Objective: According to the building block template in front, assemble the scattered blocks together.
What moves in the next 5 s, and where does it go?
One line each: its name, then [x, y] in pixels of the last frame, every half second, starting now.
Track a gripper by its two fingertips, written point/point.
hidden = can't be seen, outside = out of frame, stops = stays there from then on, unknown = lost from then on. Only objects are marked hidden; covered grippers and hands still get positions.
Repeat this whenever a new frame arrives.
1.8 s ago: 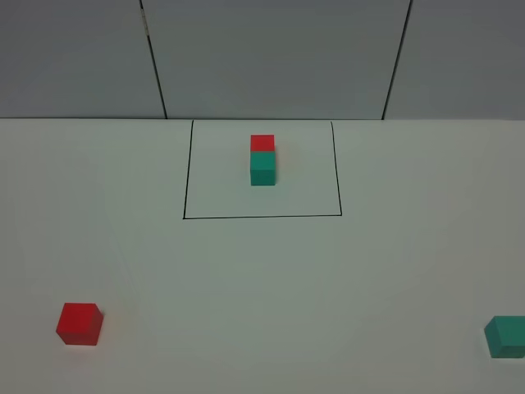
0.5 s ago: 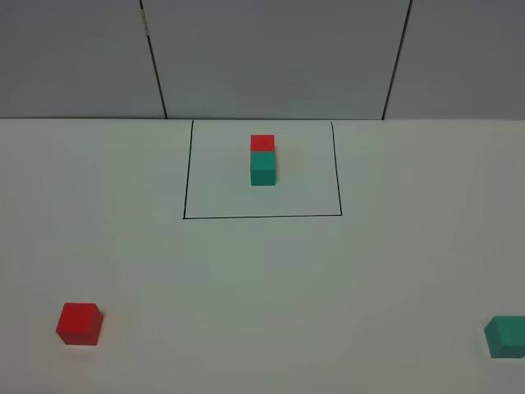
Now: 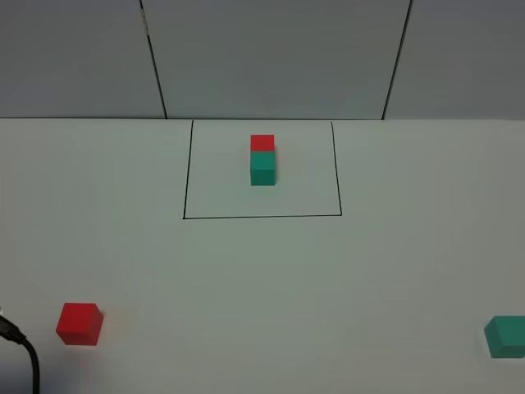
black robot gripper: outside outside [16, 369]/[3, 316] [14, 377]/[5, 321] [13, 385]/[6, 327] [10, 387]/[10, 327] [6, 382]/[16, 322] [33, 364]/[47, 306] [53, 356]/[68, 299] [60, 358]/[77, 301] [68, 350]/[84, 295]

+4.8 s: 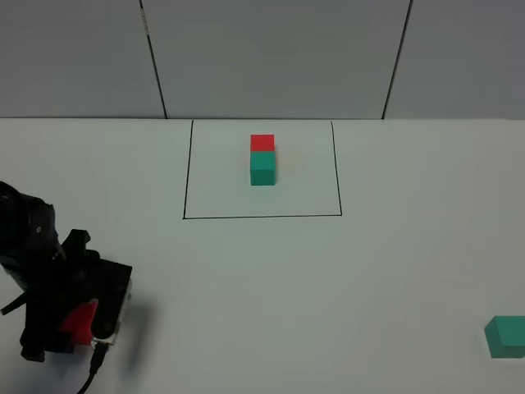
red cube: [80, 323] [80, 323] [80, 323] [80, 323] [80, 323] [80, 323] [80, 323] [81, 322] [82, 321] [83, 321] [96, 312]
black robot gripper: [68, 348]/[84, 294] [67, 352]/[84, 298] [66, 356]/[85, 301] [66, 359]/[85, 304] [66, 355]/[85, 300] [70, 354]/[86, 300] [72, 350]/[86, 304] [74, 346]/[86, 308] [75, 341]/[85, 313] [77, 340]/[86, 313] [90, 332]/[98, 305]

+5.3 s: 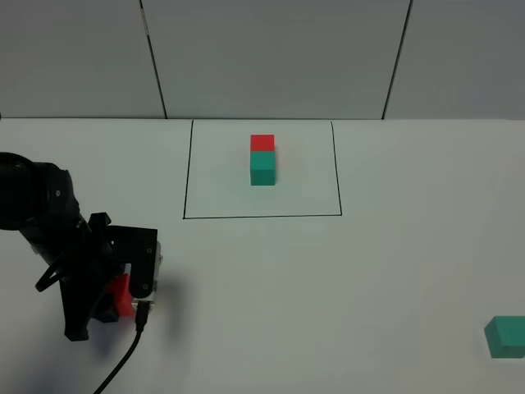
red cube: [120, 296] [145, 281] [174, 270] [204, 271] [218, 280] stops
black robot gripper: [112, 317]/[119, 290] [138, 301]/[144, 275] [167, 291]/[173, 265] [198, 291]/[203, 264] [213, 299]/[217, 273] [215, 301]/[219, 274] [215, 301]/[219, 274] [216, 301]/[220, 274] [215, 307]/[220, 269] [212, 310]/[218, 265] [209, 312]/[216, 261]

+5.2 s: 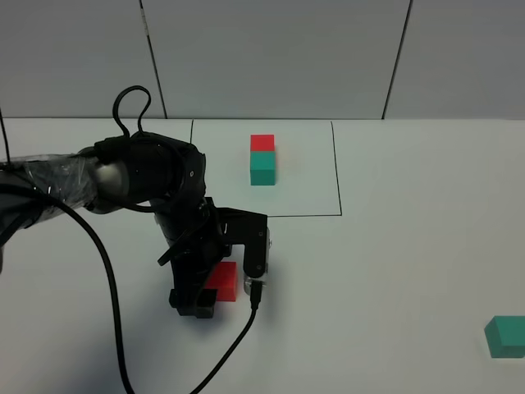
black robot gripper: [208, 314]/[215, 259] [201, 303]/[208, 258] [196, 291]/[202, 256] [190, 279]/[196, 255] [138, 293]/[153, 271] [86, 337]/[116, 314] [47, 374]/[81, 345] [18, 387]/[45, 366] [0, 392]/[23, 378] outside outside

